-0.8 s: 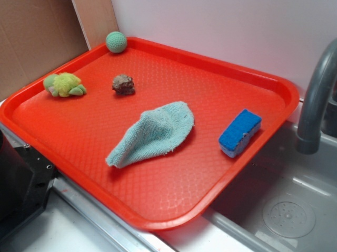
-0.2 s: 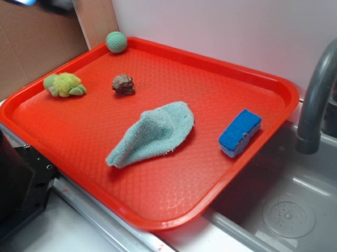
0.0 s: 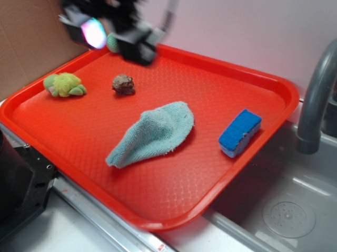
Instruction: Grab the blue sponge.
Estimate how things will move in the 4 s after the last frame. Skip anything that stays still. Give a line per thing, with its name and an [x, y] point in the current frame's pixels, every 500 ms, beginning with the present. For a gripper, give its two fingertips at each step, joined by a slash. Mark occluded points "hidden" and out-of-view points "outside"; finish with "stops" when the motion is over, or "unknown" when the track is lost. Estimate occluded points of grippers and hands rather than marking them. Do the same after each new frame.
blue sponge: [240, 133] [240, 133] [239, 133] [237, 133] [234, 132] [215, 118] [184, 95] [148, 70] [90, 35]
robot's right gripper: [96, 45]/[133, 57] [123, 65]/[165, 79] [174, 90]/[212, 107] [212, 109]/[247, 129] [231, 120]/[265, 144] [206, 119]/[234, 139] [208, 122]/[227, 138] [151, 69]/[171, 87] [64, 25]/[87, 38]

